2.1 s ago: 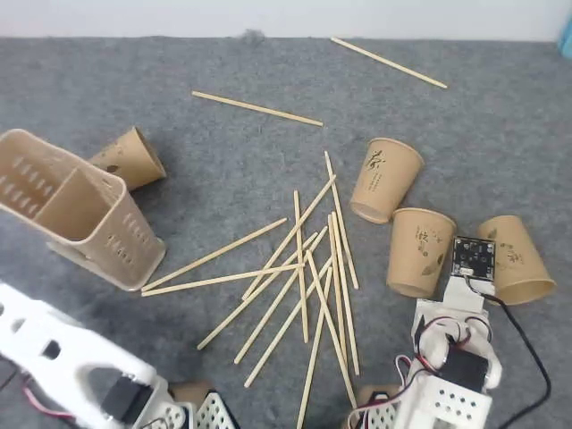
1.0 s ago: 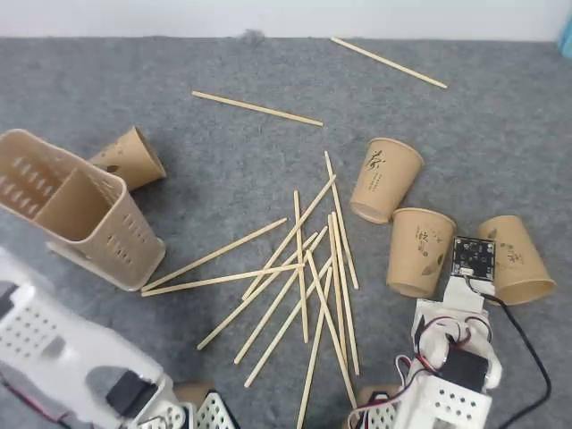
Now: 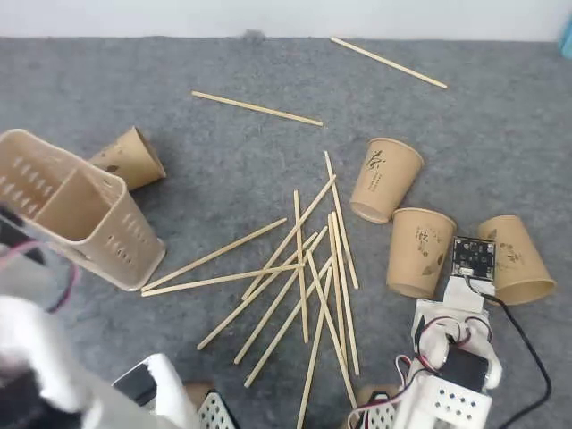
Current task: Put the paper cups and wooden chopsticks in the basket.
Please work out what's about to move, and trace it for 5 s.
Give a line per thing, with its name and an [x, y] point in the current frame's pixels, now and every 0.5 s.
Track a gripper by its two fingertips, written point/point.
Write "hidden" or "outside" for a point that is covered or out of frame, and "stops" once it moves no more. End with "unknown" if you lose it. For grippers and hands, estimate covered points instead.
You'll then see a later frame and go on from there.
beige plastic basket: [79, 211] [79, 211] [81, 207] [78, 209] [73, 215] [71, 217] [71, 217] [71, 217] [71, 217] [70, 191] [103, 172]
brown paper cup: [125, 162] [125, 162] [125, 162] [125, 162] [125, 162] [125, 162] [125, 162] [125, 162] [125, 162] [122, 155] [119, 145]
left gripper: outside [35, 207]/[51, 200] [61, 199]/[77, 192] [81, 189]/[97, 182] [64, 178]/[80, 170] [89, 198]/[121, 193] [106, 208]/[147, 205] [89, 198]/[128, 193] [114, 204]/[150, 206] [97, 179]/[113, 175] [132, 161]/[147, 159]

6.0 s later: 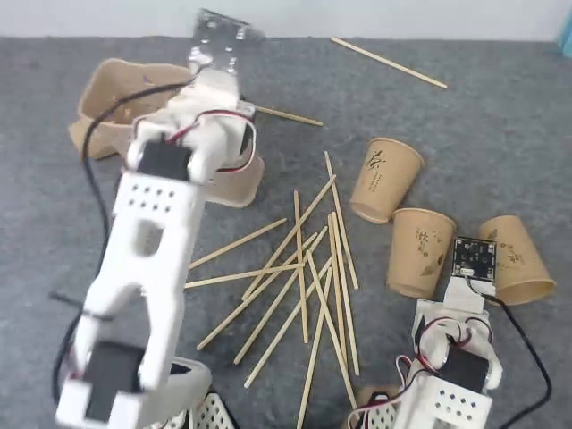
beige plastic basket: [171, 132] [195, 137] [219, 143] [229, 145] [229, 145] [229, 145] [229, 144] [229, 141] [227, 142] [223, 145] [220, 147]
wooden chopstick: [214, 255] [214, 255] [214, 255] [214, 255] [214, 255] [214, 255] [204, 252] [166, 260] hidden hidden hidden
left gripper: [204, 125]/[216, 128] [184, 112]/[211, 115] [164, 99]/[206, 102] [120, 183]/[153, 193] [126, 254]/[147, 269] [140, 271]/[156, 288] [147, 277]/[154, 287] [133, 278]/[138, 284] outside outside outside

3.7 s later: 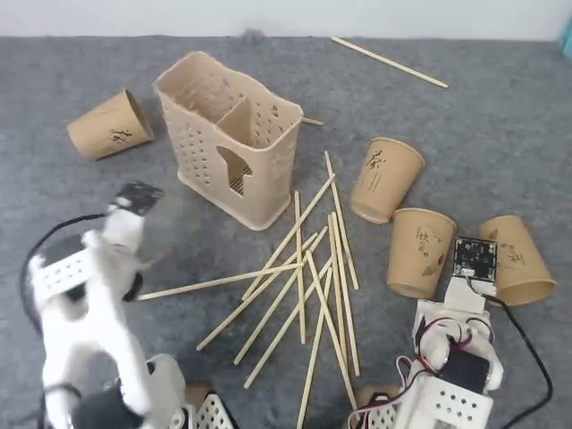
beige plastic basket: [229, 140] [225, 143] [222, 146] stops
brown paper cup: [113, 126] [113, 126] [113, 126] [113, 126] [113, 126] [113, 126] [114, 127] [117, 131] [117, 131] [117, 131] [115, 138]
brown paper cup: hidden hidden hidden hidden hidden hidden [19, 119] [62, 115] [62, 115] [62, 115] [54, 125]
wooden chopstick: [145, 265] hidden hidden hidden hidden hidden hidden hidden hidden [68, 48] [82, 74]
left gripper: [122, 278]/[128, 283] outside outside outside outside outside outside outside [30, 97]/[34, 91] [115, 79]/[120, 73] [114, 99]/[118, 93]

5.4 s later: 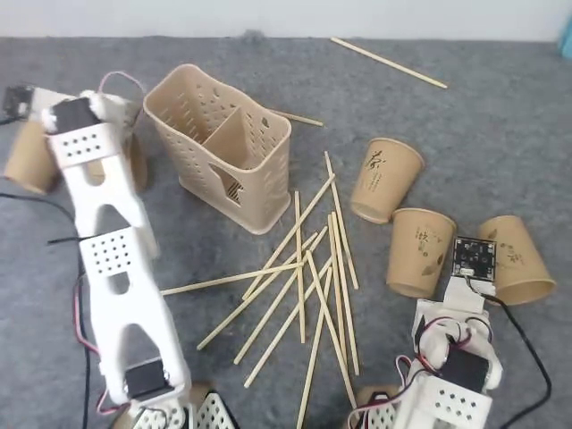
brown paper cup: [105, 163] [92, 177] [67, 214] [60, 226] [58, 231] [56, 236] stops
brown paper cup: [35, 156] [20, 166] [8, 188] [9, 193] [13, 193] [17, 194] stops
wooden chopstick: hidden hidden hidden hidden hidden [154, 223] [157, 229] [161, 235] stops
left gripper: [97, 122]/[100, 117] [76, 136]/[80, 131] [80, 173]/[86, 172] [94, 201]/[101, 202] [112, 226]/[119, 228] [129, 251]/[137, 255] [106, 263]/[117, 264] [74, 272]/[88, 268] [58, 286]/[74, 277] [47, 292]/[63, 281] [38, 299]/[52, 287]
right gripper: [448, 285]/[458, 287] [448, 285]/[458, 287] [448, 285]/[458, 287] [448, 285]/[458, 287] [448, 285]/[458, 287] [448, 285]/[458, 287] [444, 277]/[455, 278] [440, 268]/[451, 268] [418, 225]/[434, 223] [381, 159]/[402, 154] [351, 121]/[371, 116]

